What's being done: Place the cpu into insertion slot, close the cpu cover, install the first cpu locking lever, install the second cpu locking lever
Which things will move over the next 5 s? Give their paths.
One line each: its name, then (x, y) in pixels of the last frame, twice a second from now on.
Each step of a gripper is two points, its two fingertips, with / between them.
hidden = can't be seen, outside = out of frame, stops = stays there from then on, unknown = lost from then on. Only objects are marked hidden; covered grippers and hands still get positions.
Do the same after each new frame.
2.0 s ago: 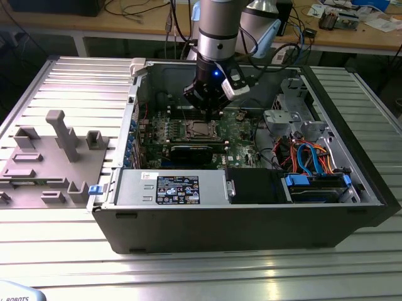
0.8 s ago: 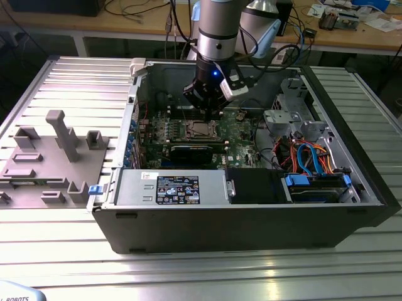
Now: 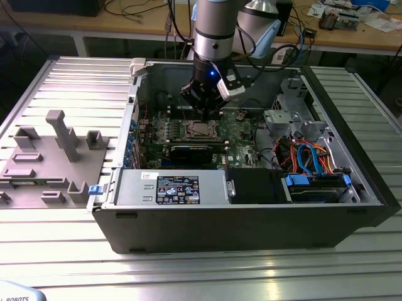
gripper: (205, 120)/(205, 120) (202, 120)/(202, 120) (199, 120)/(199, 120) (196, 120)/(196, 120) (194, 120)/(193, 120) (192, 120)/(192, 120) stops

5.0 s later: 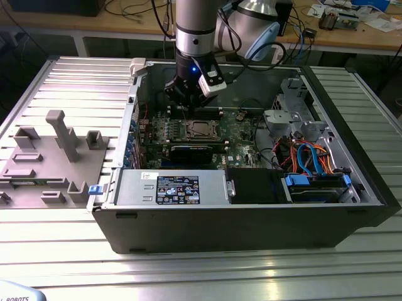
gripper: (191, 117)/(191, 117) (191, 117)/(191, 117) (191, 116)/(191, 116) (189, 116)/(188, 116) (185, 116)/(185, 116) (181, 114)/(181, 114) (178, 111)/(178, 111) (174, 108)/(174, 108) (174, 105)/(174, 105) stops

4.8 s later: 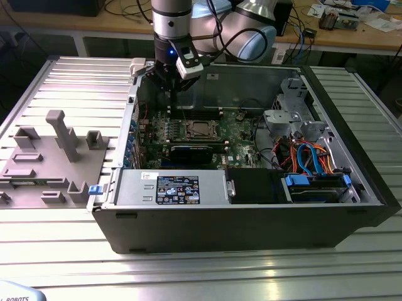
thin metal CPU locking lever: (184, 114) (184, 113) (185, 113) (185, 113) (185, 113) (191, 113) (197, 114) stops
gripper: (174, 102)/(174, 102) (174, 102)/(174, 102) (176, 102)/(176, 102) (179, 103)/(179, 103) (182, 103)/(182, 103) (185, 103)/(185, 103) (188, 103)/(188, 103) (191, 103)/(190, 103) (193, 103)/(193, 103) (196, 103)/(196, 103) (198, 103)/(198, 103)

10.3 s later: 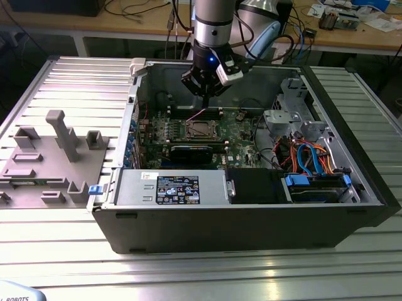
gripper: (205, 107)/(205, 107) (205, 107)/(205, 107) (205, 108)/(205, 108) (204, 108)/(203, 108) (201, 108)/(201, 108) (201, 109)/(201, 109) (201, 109)/(201, 109) (202, 111)/(201, 111) (203, 114)/(203, 114) (203, 115)/(203, 115) (204, 117)/(204, 117)

